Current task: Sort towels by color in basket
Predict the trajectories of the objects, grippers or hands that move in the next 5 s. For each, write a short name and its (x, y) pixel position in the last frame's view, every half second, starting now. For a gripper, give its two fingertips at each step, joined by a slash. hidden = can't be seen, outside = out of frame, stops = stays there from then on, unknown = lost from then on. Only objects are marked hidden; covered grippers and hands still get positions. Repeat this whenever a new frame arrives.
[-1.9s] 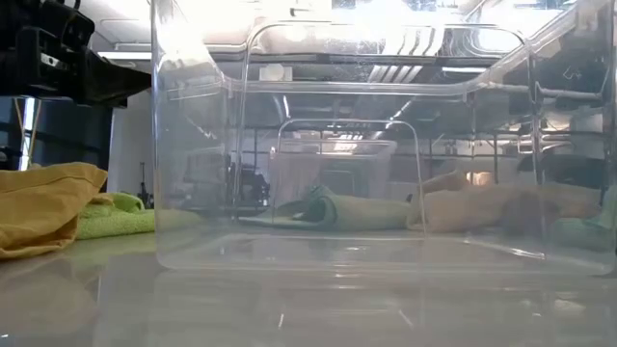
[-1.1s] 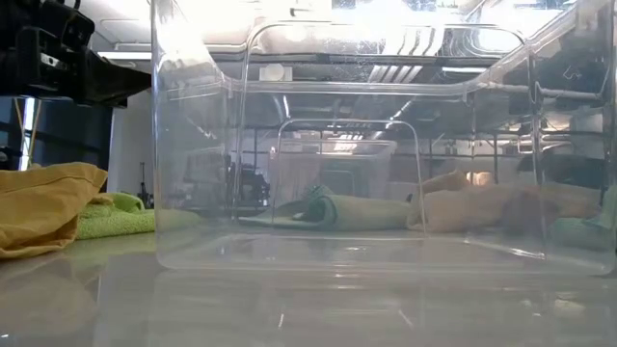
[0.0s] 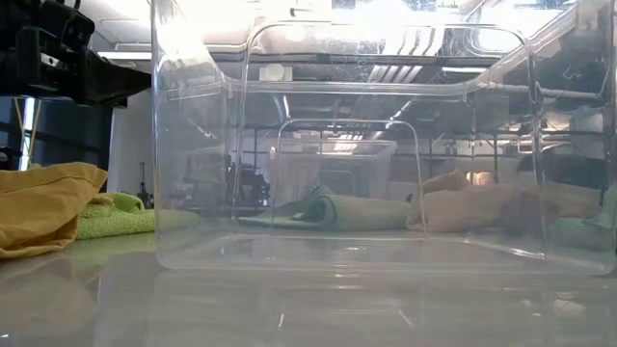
pale green towel with teal trim: (588, 227) (588, 227) (588, 227) (588, 227) (588, 227) (588, 227) (588, 226) (583, 200) (560, 139) hidden hidden
robot's right gripper: (482, 106)/(482, 106) (482, 106)/(482, 106) (481, 90)/(481, 90) (485, 95)/(485, 95) (596, 127)/(596, 127) outside outside outside (539, 69)/(539, 69) outside outside

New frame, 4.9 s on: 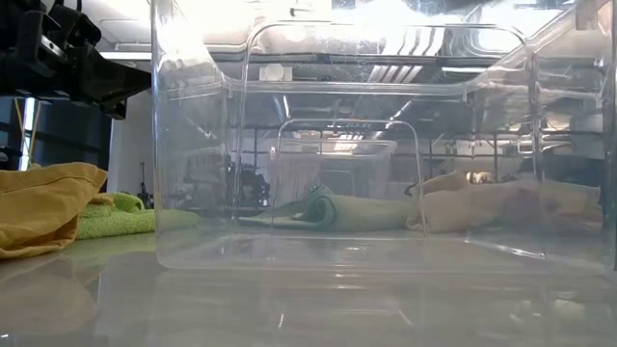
pale green towel with teal trim: hidden (410, 40) (400, 114) (416, 130) (432, 147) (408, 157) (384, 167) (374, 172) stops
robot's right gripper: outside outside outside outside (385, 28)/(380, 34) outside/(389, 10) (494, 70)/(485, 77) (440, 176)/(446, 176) (451, 199)/(448, 191) (442, 203)/(442, 201) (400, 78)/(400, 78)

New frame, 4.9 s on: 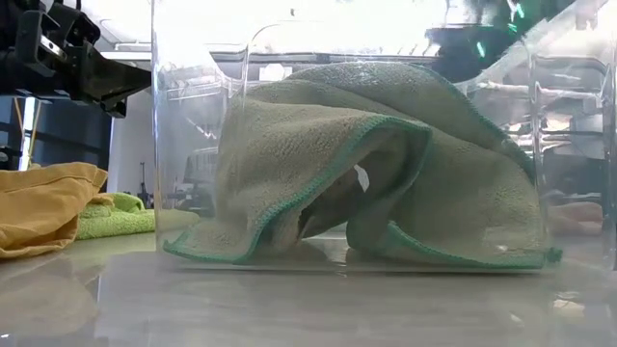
peach towel: hidden (330, 75) (330, 104) (346, 112) (381, 92) hidden hidden hidden hidden hidden hidden
robot's right gripper: (407, 116)/(408, 115) outside (333, 58)/(334, 58) (337, 65)/(337, 65) (358, 43)/(358, 43) (334, 79)/(334, 79) (324, 117)/(325, 117) (320, 97)/(321, 100) (303, 97)/(301, 103) (306, 135)/(307, 138) (320, 164)/(324, 164)

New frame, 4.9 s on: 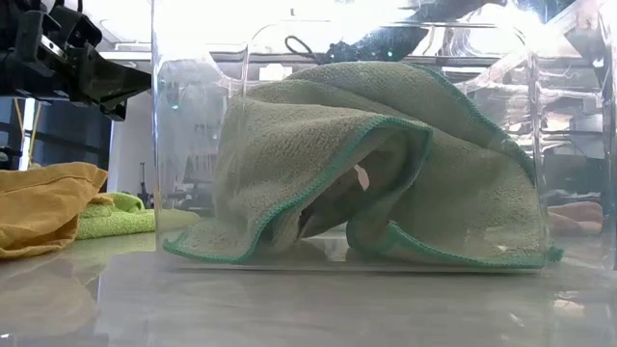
lime green towel with tag: (123, 206) (123, 206) (123, 206) (123, 206) (123, 206) (123, 206) (123, 206) (124, 207) (125, 208) (168, 158) (274, 65)
robot's left gripper: (156, 84)/(156, 84) (156, 84)/(156, 84) (156, 84)/(156, 84) (157, 54)/(156, 53) outside (172, 74)/(172, 74) (125, 138)/(131, 138) (110, 174)/(119, 182) (116, 203)/(117, 206) (184, 124)/(185, 124) (263, 29)/(263, 29)
robot's right gripper: (317, 163)/(320, 163) (303, 124)/(305, 126) (304, 87)/(303, 94) (385, 39)/(381, 48) (393, 62)/(387, 71) (388, 56)/(383, 65) (389, 55)/(384, 65) (389, 65)/(384, 74) (389, 71)/(384, 80) (387, 60)/(381, 70) outside/(339, 1)

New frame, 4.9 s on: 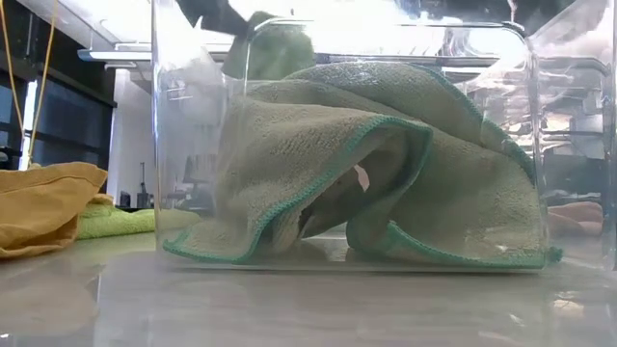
lime green towel with tag: (270, 64) (289, 69) (291, 66) (314, 39) (359, 34) (393, 42) (411, 71) (419, 86) (429, 96) stops
robot's left gripper: (257, 39)/(257, 39) (277, 47)/(277, 47) (281, 27)/(281, 27) (224, 14)/(228, 24) (197, 28)/(202, 35) (196, 28)/(201, 35) (196, 28)/(201, 35) (196, 28)/(201, 35) (196, 28)/(201, 35) (201, 43)/(207, 49) (185, 129)/(187, 131)
robot's right gripper: outside/(352, 5) (296, 11)/(298, 12) (286, 86)/(287, 84) (305, 43)/(305, 42) outside outside/(367, 1) (358, 63)/(355, 65) outside/(371, 5) outside (358, 82)/(351, 86) (362, 64)/(358, 65)

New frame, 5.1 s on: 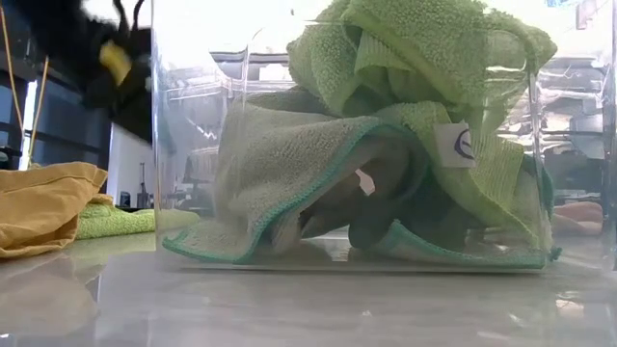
pale green towel with teal trim: (374, 180) (376, 181) (461, 187) (461, 187) (454, 187) (417, 186) (389, 185) stops
lime green towel with tag: (429, 96) (430, 96) (516, 101) (516, 101) (509, 101) (478, 99) (453, 98) stops
lime green towel: (130, 223) (132, 224) (157, 202) (180, 150) (192, 92) (199, 70) (210, 49) (227, 33) (242, 26) (287, 23) (333, 19)
clear plastic bin: (384, 133) (387, 133) (458, 137) (458, 137) (451, 137) (418, 136) (391, 135) stops
mustard yellow cloth: (42, 208) (44, 209) (52, 214) (57, 222) stops
robot's left gripper: (170, 150)/(174, 152) (152, 223)/(159, 222) (195, 194)/(195, 194) (233, 86)/(233, 86) (224, 20)/(224, 20) (226, 11)/(226, 11) outside outside (230, 7)/(233, 8) (200, 39)/(208, 43) (194, 47)/(202, 50)
robot's right gripper: (373, 66)/(369, 66) (452, 111)/(447, 111) (456, 70)/(452, 73) (470, 57)/(468, 61) (546, 139)/(543, 142) (490, 107)/(488, 108) (330, 45)/(331, 51) (231, 34)/(244, 47) (221, 50)/(222, 51) outside outside

